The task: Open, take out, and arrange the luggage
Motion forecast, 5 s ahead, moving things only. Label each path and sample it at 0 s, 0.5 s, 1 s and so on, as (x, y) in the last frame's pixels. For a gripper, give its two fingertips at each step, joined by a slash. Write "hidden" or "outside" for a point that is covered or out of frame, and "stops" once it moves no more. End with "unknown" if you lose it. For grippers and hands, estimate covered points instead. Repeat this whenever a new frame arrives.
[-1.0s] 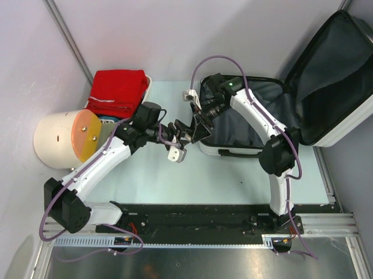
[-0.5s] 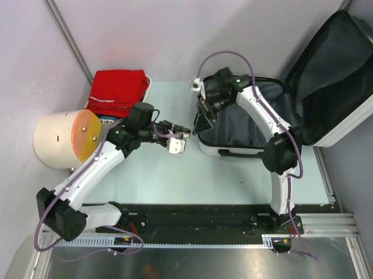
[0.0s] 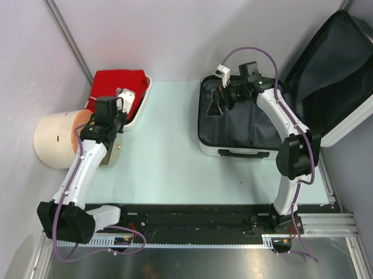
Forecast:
robot's left gripper: (115, 120)/(120, 122) (101, 135)/(106, 136) (102, 142)/(107, 144) (97, 147)/(109, 149) (99, 135)/(109, 136) (130, 126)/(133, 128) (119, 144)/(120, 144) (103, 143)/(106, 144) (103, 110)/(121, 118) (52, 116)/(78, 114) (55, 143)/(79, 136)
robot's right gripper: (206, 115)/(214, 106) (206, 119)/(214, 111) (209, 121)/(217, 113) (209, 121)/(218, 113) (208, 122)/(216, 114) (206, 123)/(214, 115) (207, 123)/(215, 115) (207, 123)/(215, 116) (207, 124)/(215, 116) (207, 122)/(215, 114) (203, 123)/(211, 114)

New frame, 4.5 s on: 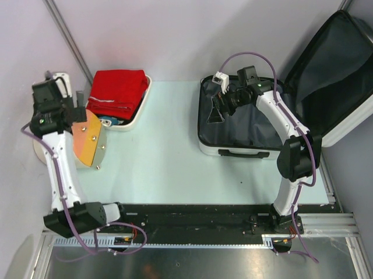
cream round drawer cabinet: (69, 140) (69, 140) (69, 140) (70, 140) (74, 138) (79, 139) (84, 140) (93, 139) stops
robot's left gripper: (51, 116)/(78, 114) (55, 143)/(79, 136) (59, 139)/(82, 135) (61, 138)/(83, 136) (77, 135)/(93, 136) (83, 135)/(97, 135) (85, 136)/(99, 135) (90, 137)/(110, 137) (87, 123)/(110, 126) (119, 90)/(140, 100) (158, 96)/(175, 104)
robot's right gripper: (207, 122)/(215, 114) (203, 123)/(211, 114) (203, 123)/(210, 114) (203, 123)/(211, 114) (203, 124)/(211, 115) (203, 124)/(211, 115) (203, 123)/(211, 115) (203, 124)/(211, 115) (202, 124)/(210, 115) (215, 114)/(226, 106) (242, 118)/(258, 113)

